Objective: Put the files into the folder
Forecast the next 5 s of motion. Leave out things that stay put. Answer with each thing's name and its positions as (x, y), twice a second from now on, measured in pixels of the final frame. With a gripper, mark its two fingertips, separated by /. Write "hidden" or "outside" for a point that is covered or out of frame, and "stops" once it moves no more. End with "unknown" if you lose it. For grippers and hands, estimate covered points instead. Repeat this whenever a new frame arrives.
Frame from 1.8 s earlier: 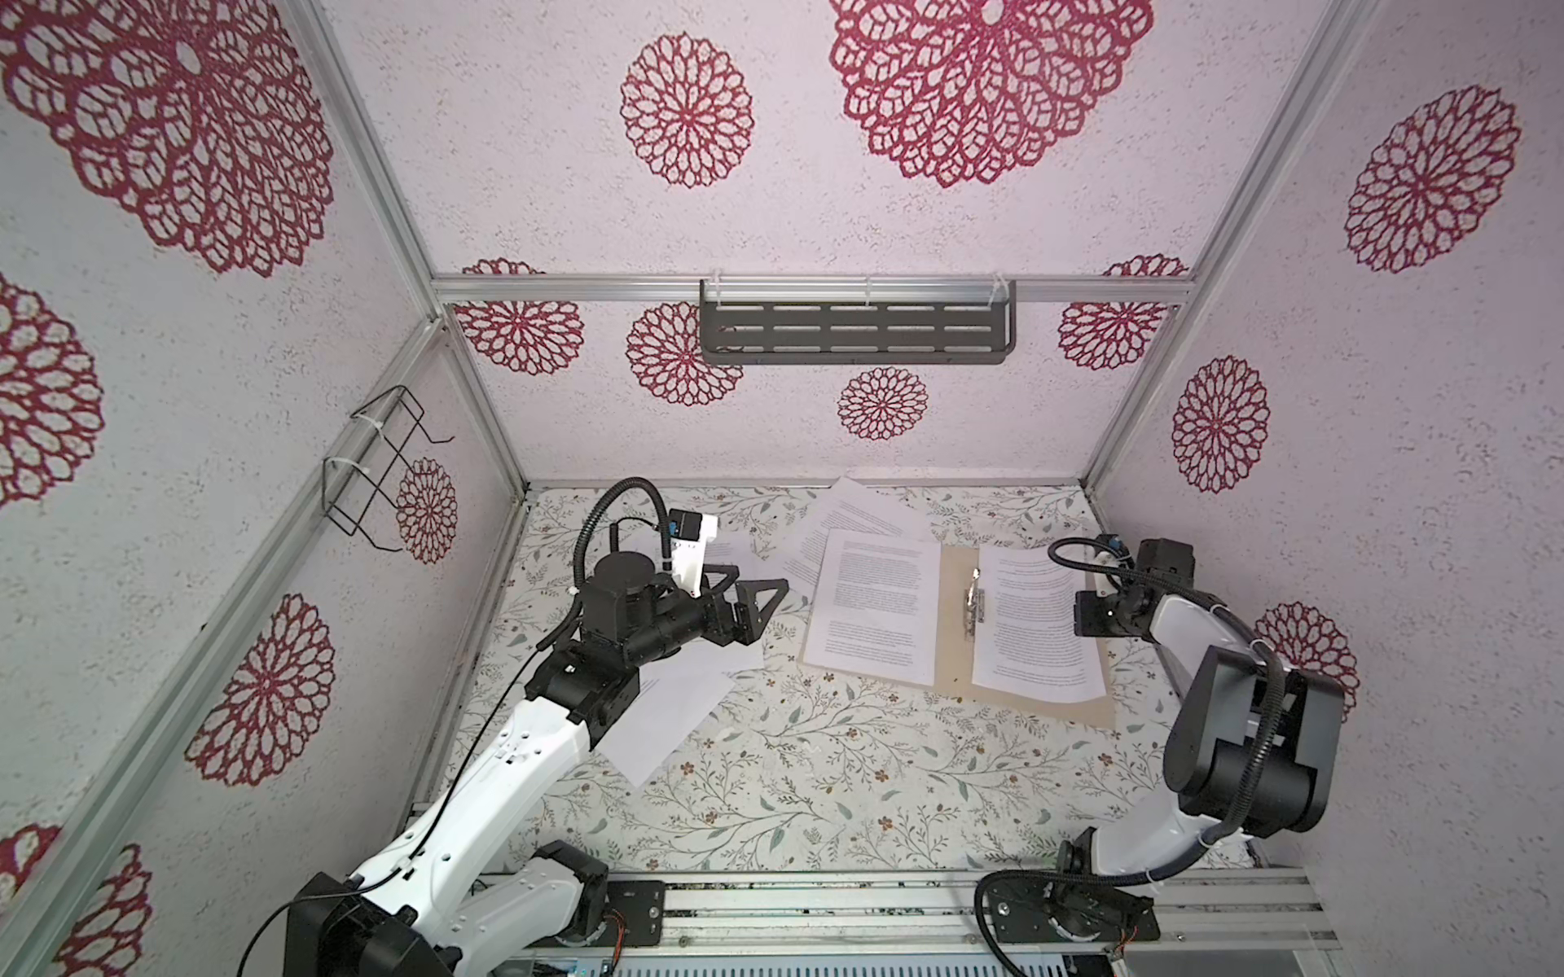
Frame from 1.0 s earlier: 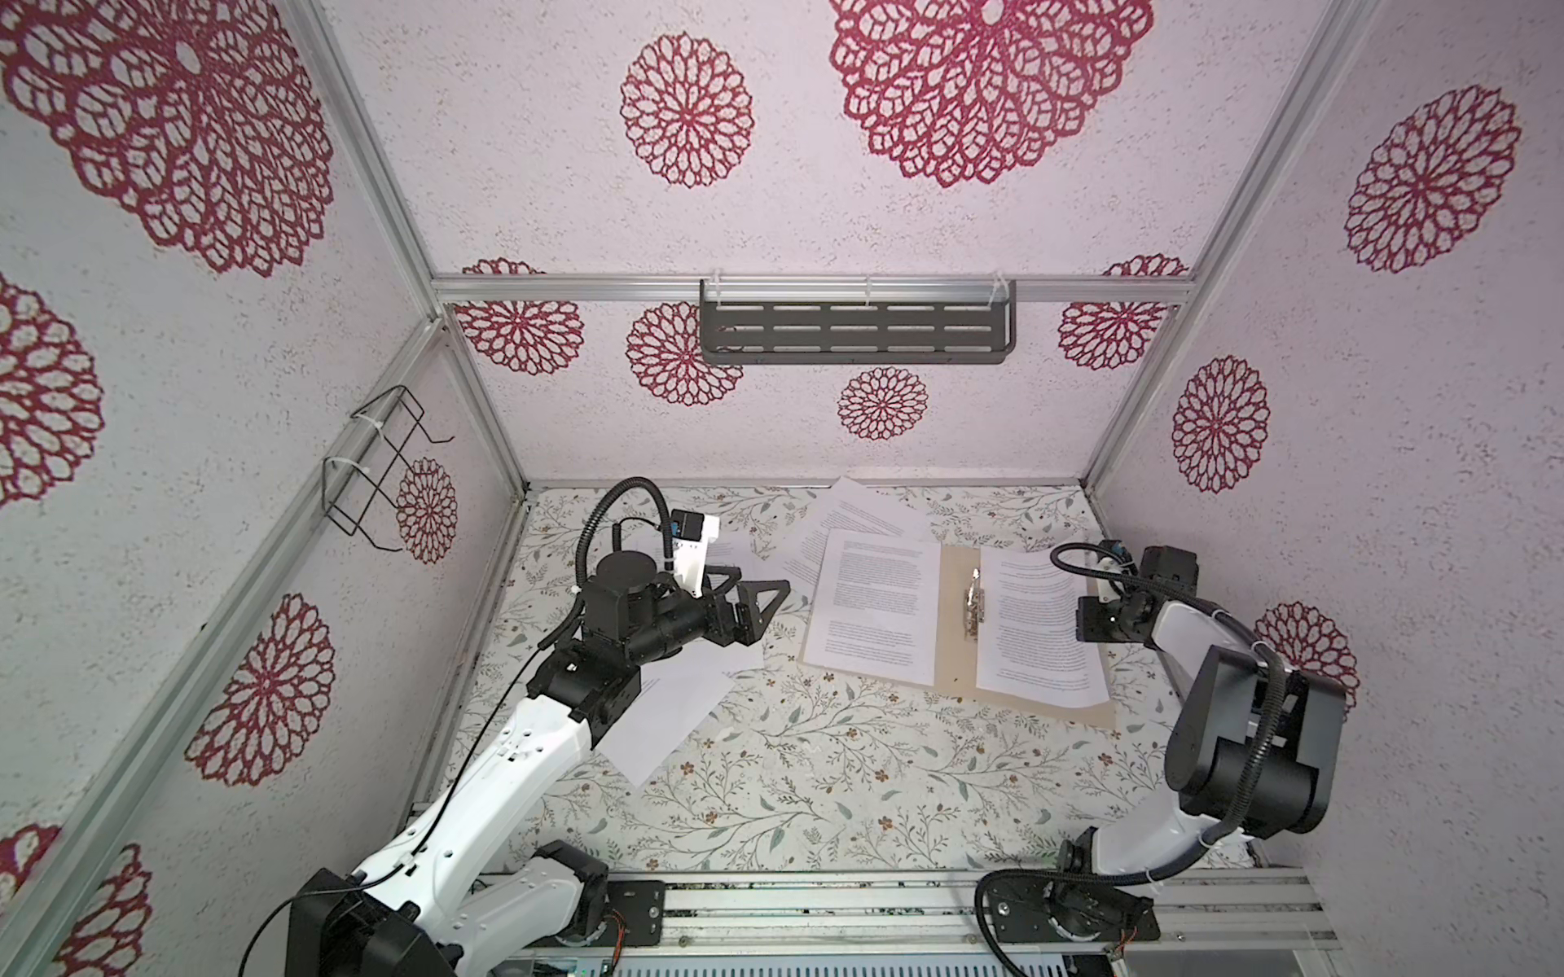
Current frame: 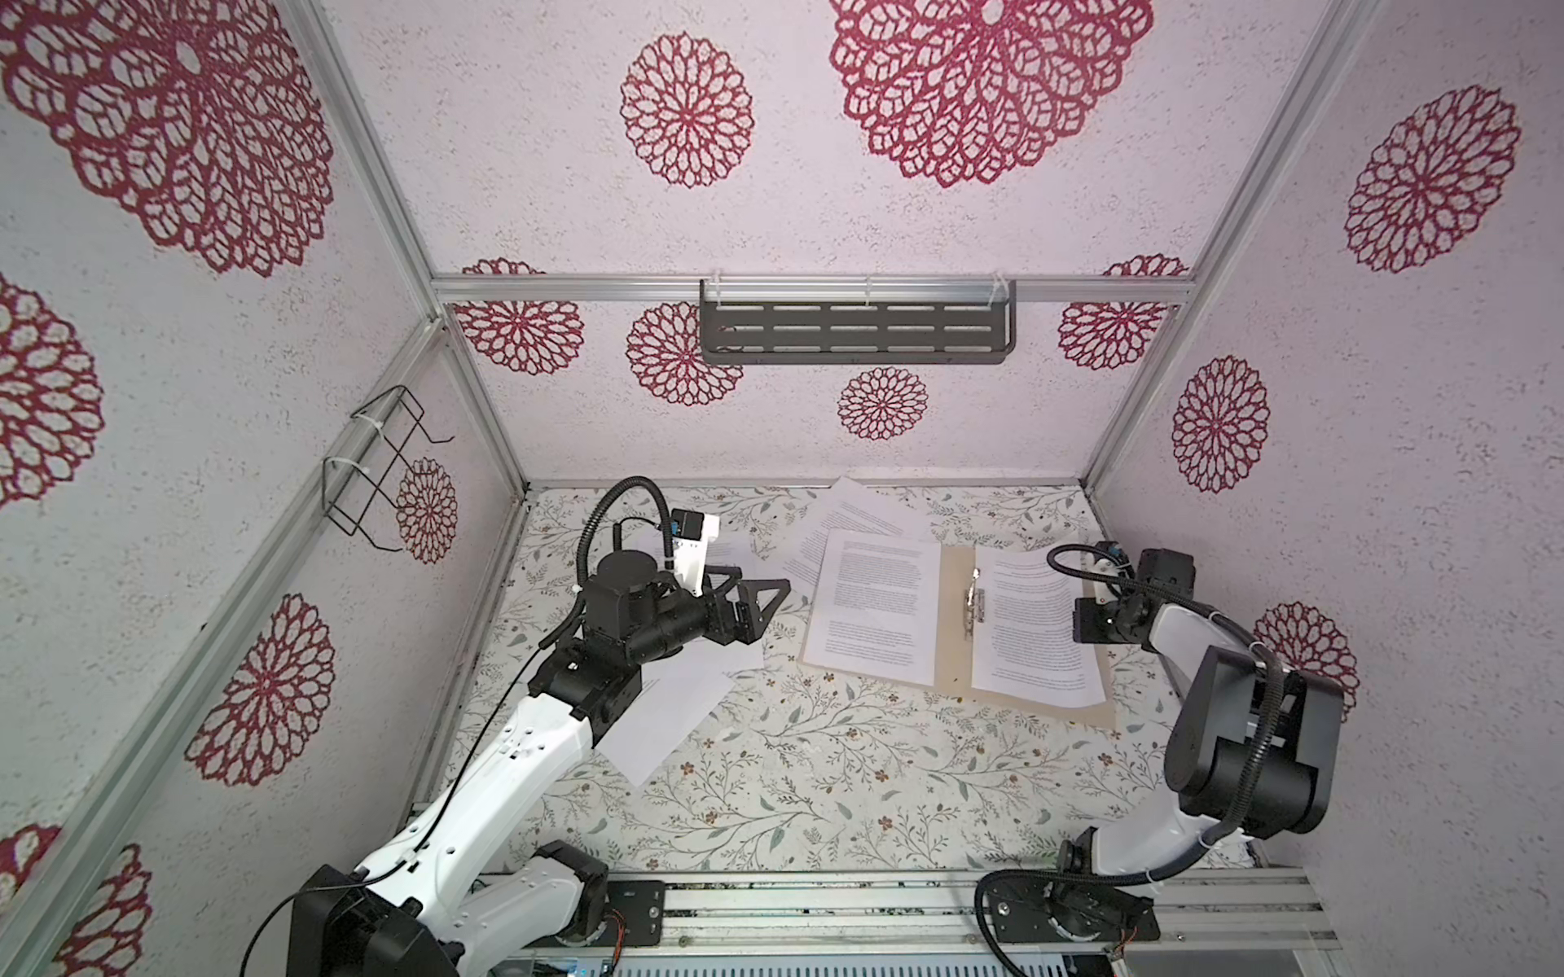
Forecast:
printed paper sheet: (699, 603) (699, 603) (699, 603) (699, 603) (699, 603) (699, 603) (700, 602) (708, 594) (716, 586) (725, 579) (730, 571)
robot's left gripper: (740, 572)/(787, 584) (739, 571)/(786, 584) (737, 571)/(784, 583) (730, 570)/(777, 578) (667, 592)/(717, 573) (622, 653)/(659, 619) (631, 656)/(665, 625) (647, 654)/(675, 624) (664, 635)/(682, 612) (676, 631)/(684, 621) (689, 607)/(690, 605)
robot's right gripper: (1079, 619)/(1080, 619) (1073, 623)/(1084, 623) (1052, 626)/(1111, 628) (1106, 579)/(1169, 604) (1110, 549)/(1146, 595) (894, 579)/(936, 590) (833, 624)/(872, 624) (792, 629)/(826, 627) (786, 630)/(818, 629) (784, 630)/(814, 630) (796, 638)/(826, 639)

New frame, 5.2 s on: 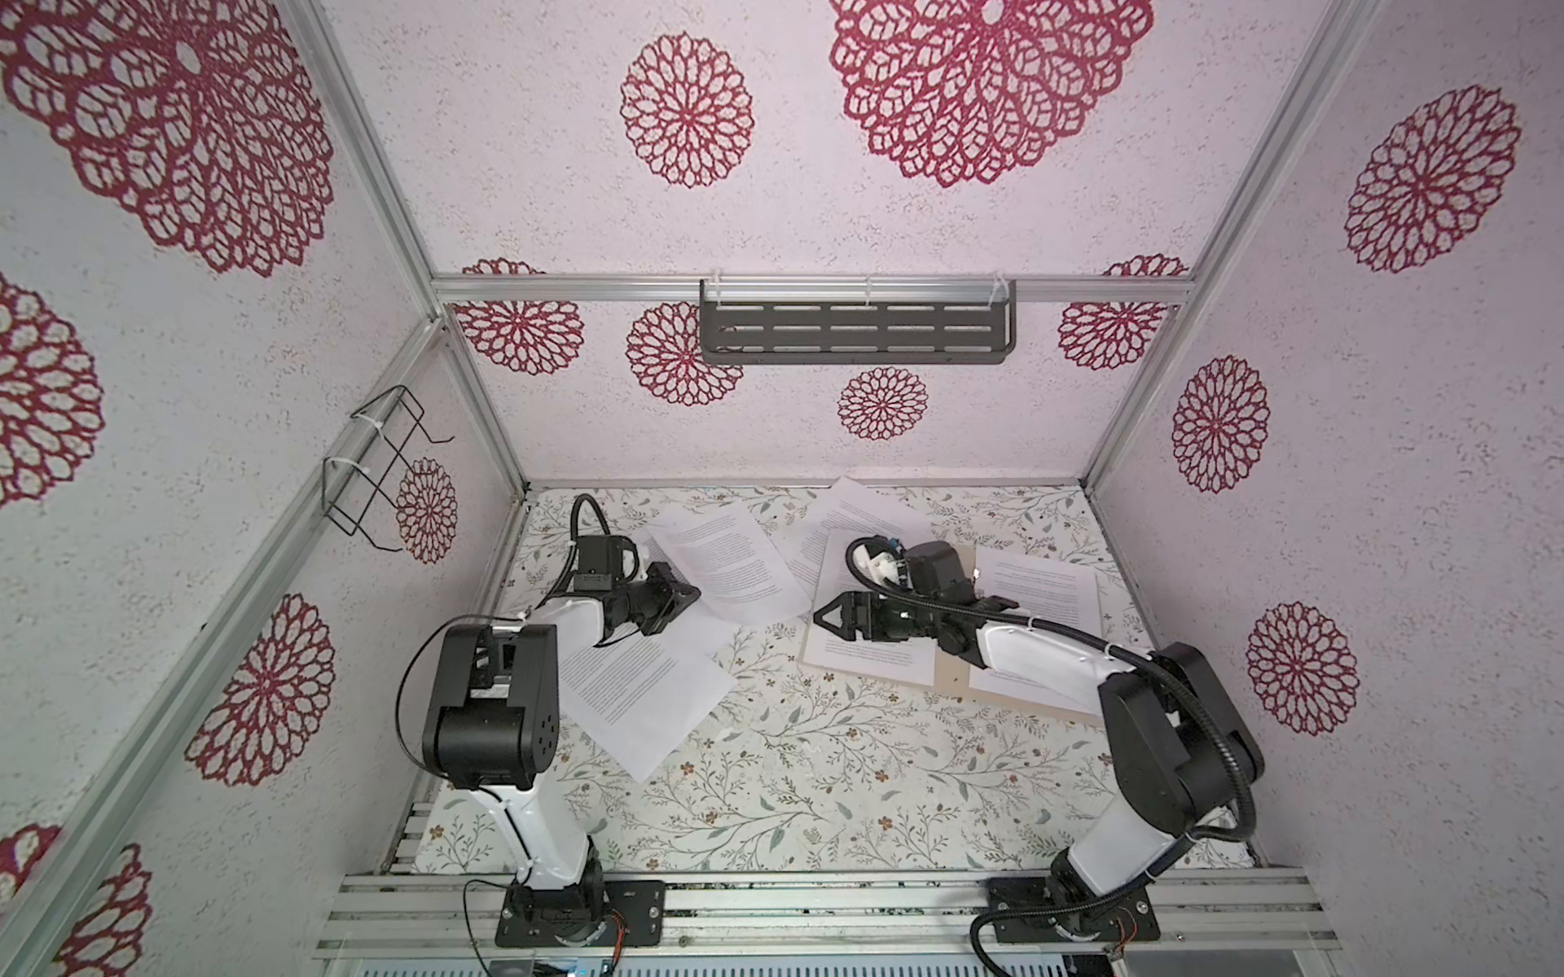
printed paper sheet: (731, 567) (773, 561) (799, 678) (799, 715) stops
robot's left gripper: (699, 593)/(700, 591) (797, 545)/(799, 544) (945, 561)/(947, 560) (715, 619)/(762, 596) (701, 711)/(748, 677) (715, 719)/(754, 683) (720, 714)/(756, 681) (727, 706)/(760, 674) (735, 697)/(765, 669) stops
robot's right gripper: (817, 617)/(848, 619) (921, 585)/(958, 599) (1003, 587)/(1042, 616) (900, 643)/(941, 654) (858, 691)/(896, 694) (842, 688)/(876, 691) (824, 681)/(854, 683) (818, 682)/(844, 684) (815, 682)/(832, 685) (808, 678)/(822, 683) (805, 682)/(816, 685)

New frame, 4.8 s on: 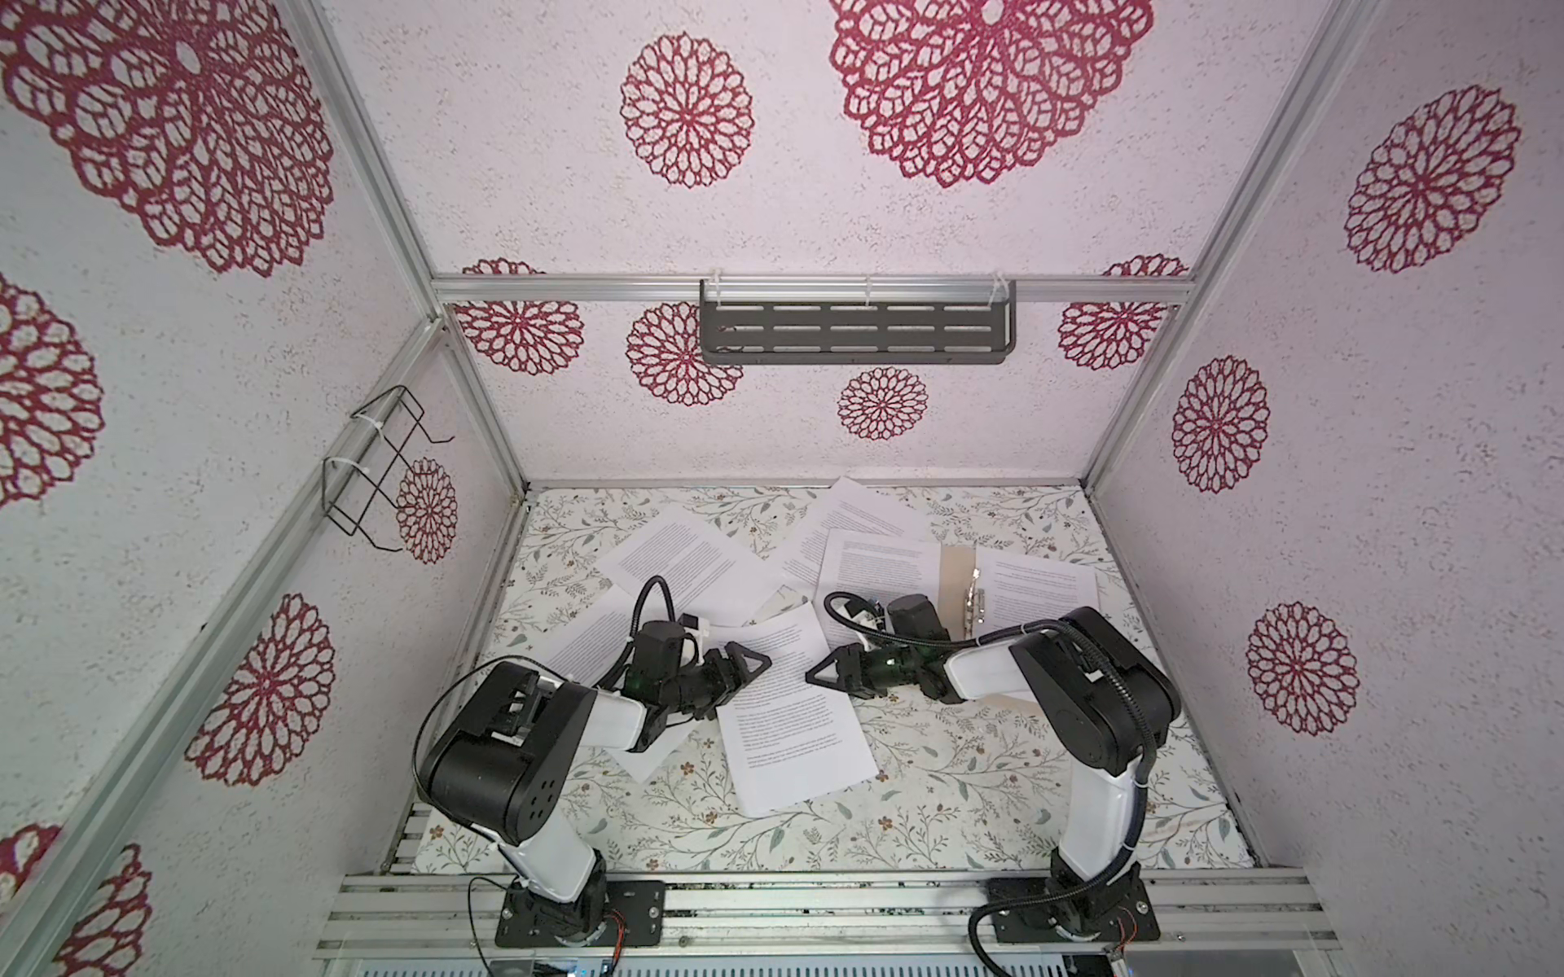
printed paper sheet: (789, 711) (792, 700) (804, 662) (959, 608) (1014, 611) (1036, 619) stops
robot's left gripper: (743, 692)/(768, 666) (742, 691)/(768, 664) (720, 655)/(761, 628) (711, 584)/(760, 580) (718, 607)/(764, 605) stops
robot's right gripper: (806, 679)/(818, 684) (811, 688)/(816, 690) (836, 637)/(837, 638) (997, 575)/(998, 576) (1056, 593)/(1058, 593) (1082, 602)/(1084, 603) (1081, 597)/(1082, 597) (1072, 588)/(1073, 589) (1065, 596)/(1067, 596) stops

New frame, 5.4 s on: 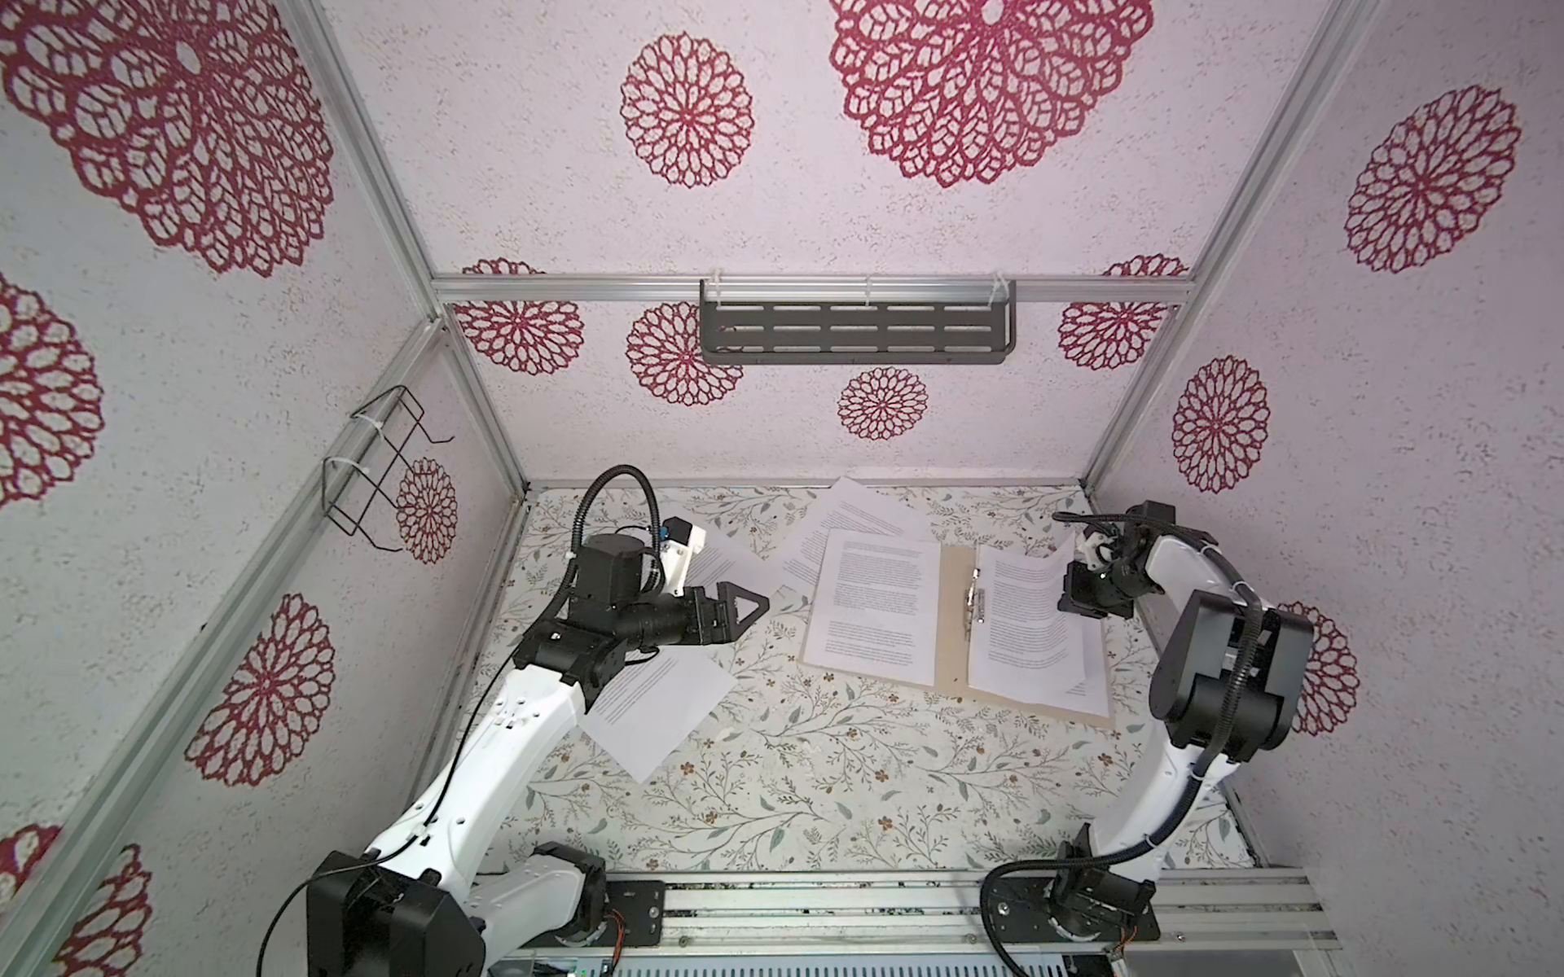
robot's right gripper: (1060, 606)/(1062, 607) (1058, 607)/(1074, 612) (1037, 606)/(1091, 620) (1034, 604)/(1088, 618) (1046, 601)/(1102, 620) (1095, 573)/(1154, 603) (1043, 556)/(1073, 575) (976, 599)/(994, 605) (975, 602)/(987, 605) (976, 607)/(984, 609) (971, 612)/(977, 614)

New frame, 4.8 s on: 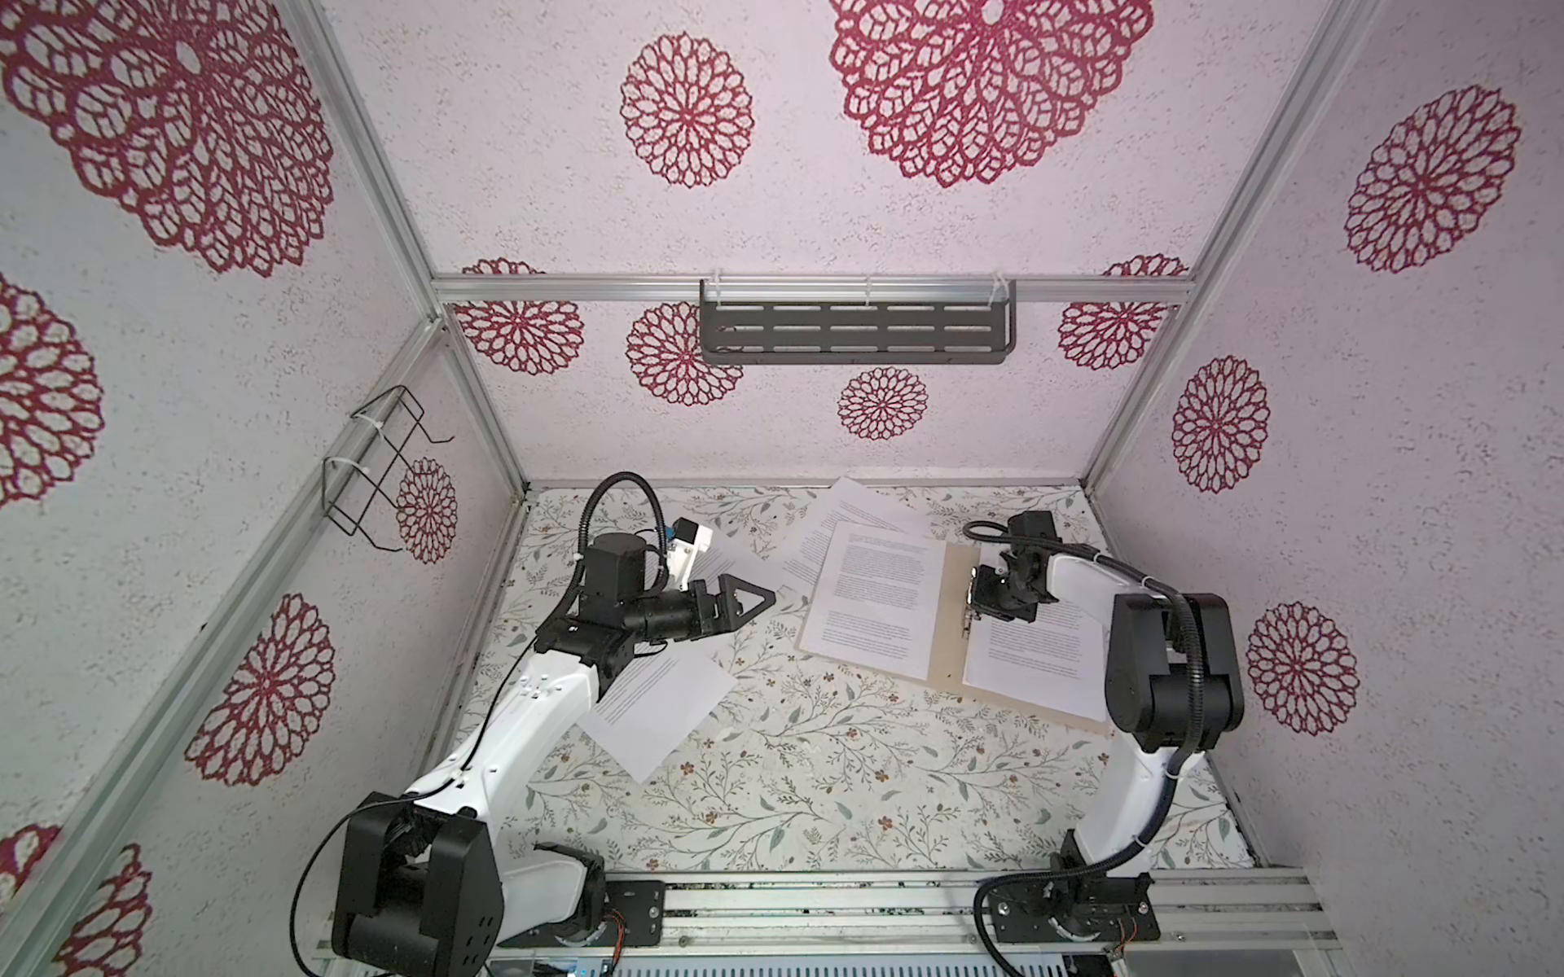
printed paper sheet: (1039, 633) (1031, 652) (1019, 684) stops
printed paper sheet: (635, 684) (635, 684) (635, 684) (635, 684) (635, 684) (635, 684) (642, 671) (660, 643) (674, 623) (679, 610) (683, 607)
brown clip folder: (955, 623) (946, 650) (934, 686) stops
printed paper sheet: (875, 598) (861, 635) (843, 679) stops
robot's left gripper: (741, 607)/(772, 597) (737, 609)/(770, 599) (731, 611)/(768, 600) (703, 619)/(749, 605) (603, 691)/(643, 643) (582, 743)/(611, 686) (591, 721)/(619, 669) (621, 683)/(653, 637) (632, 667)/(664, 626) (637, 660)/(671, 623) (638, 657)/(676, 623)
robot's right gripper: (975, 605)/(980, 607) (961, 637)/(966, 638) (947, 668)/(952, 669) (937, 660)/(960, 665) (874, 619)/(903, 618) (743, 649)/(768, 642) (717, 655)/(741, 648) (710, 654)/(736, 648) (716, 639)/(739, 636) (716, 633)/(734, 627) (723, 599)/(738, 594)

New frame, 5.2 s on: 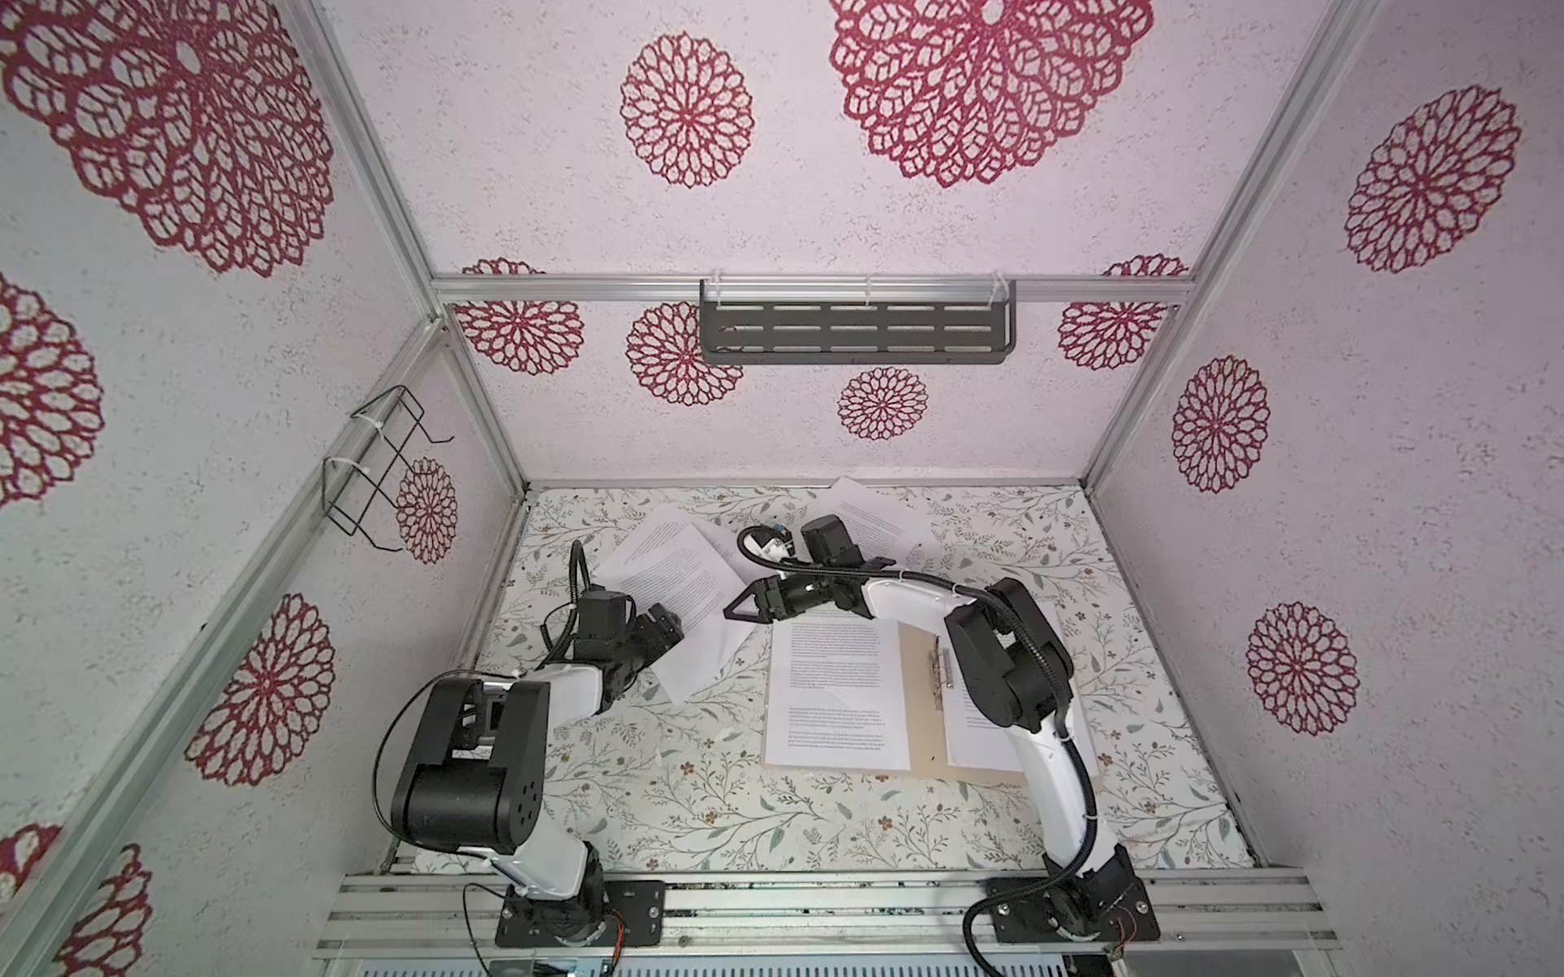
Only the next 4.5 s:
printed paper sheet: (684, 606) (689, 606) (696, 611) (780, 550) (963, 591) (1014, 655) (1016, 671) stops
robot's left gripper: (637, 657)/(677, 624) (637, 659)/(677, 627) (636, 670)/(678, 633) (628, 593)/(679, 568) (675, 612)/(725, 601) (683, 631)/(732, 624) stops
robot's right gripper: (726, 612)/(740, 609) (741, 607)/(751, 606) (761, 615)/(763, 615) (806, 554)/(807, 554) (1021, 618)/(1023, 619) (1078, 665)/(1081, 665) (1077, 674)/(1079, 674) (1054, 671)/(1056, 671) (1061, 663)/(1063, 663) (1046, 673)/(1047, 673)

